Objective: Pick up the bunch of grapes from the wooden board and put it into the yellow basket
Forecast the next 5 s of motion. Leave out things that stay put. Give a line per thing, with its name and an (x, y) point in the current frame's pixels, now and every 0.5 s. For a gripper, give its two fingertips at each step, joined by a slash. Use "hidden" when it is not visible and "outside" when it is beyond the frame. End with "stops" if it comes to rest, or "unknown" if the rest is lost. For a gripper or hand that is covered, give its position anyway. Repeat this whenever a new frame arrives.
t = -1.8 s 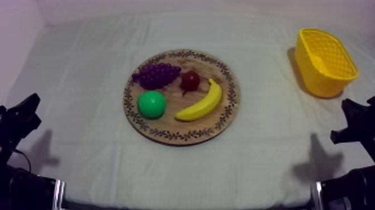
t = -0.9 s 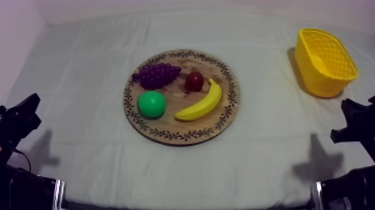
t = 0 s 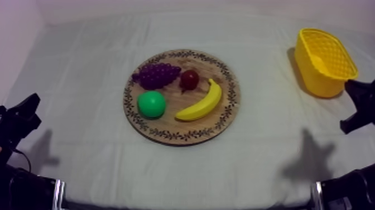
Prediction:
robot's right gripper: (351, 90)/(351, 90) (343, 41)/(343, 40) (286, 11)/(286, 11) (230, 5)/(231, 5) (188, 17)/(188, 16) (168, 29)/(168, 29) (162, 42)/(167, 26) (160, 55)/(169, 22) (161, 65)/(168, 33) (158, 81)/(162, 50) (161, 85)/(163, 63)

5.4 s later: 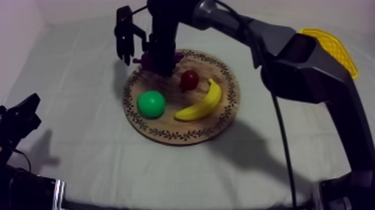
purple bunch of grapes: (159, 62) (185, 10) hidden (333, 6) (333, 21) (333, 46) (320, 55) (313, 60) stops
robot's right gripper: (163, 71)/(166, 51) (187, 24)/(194, 3) outside outside (329, 30)/(349, 29) (325, 50)/(344, 49) (318, 50)/(341, 47) (325, 40)/(350, 36) (340, 54)/(363, 49) (337, 88)/(357, 80) (335, 107)/(348, 100)

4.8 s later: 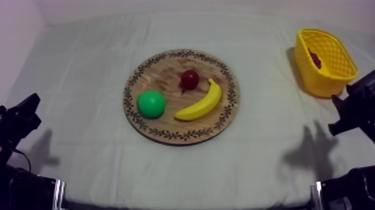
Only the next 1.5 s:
robot's right gripper: (334, 104)/(351, 95) (342, 107)/(345, 105) (341, 110)/(341, 110) (340, 110)/(341, 110)

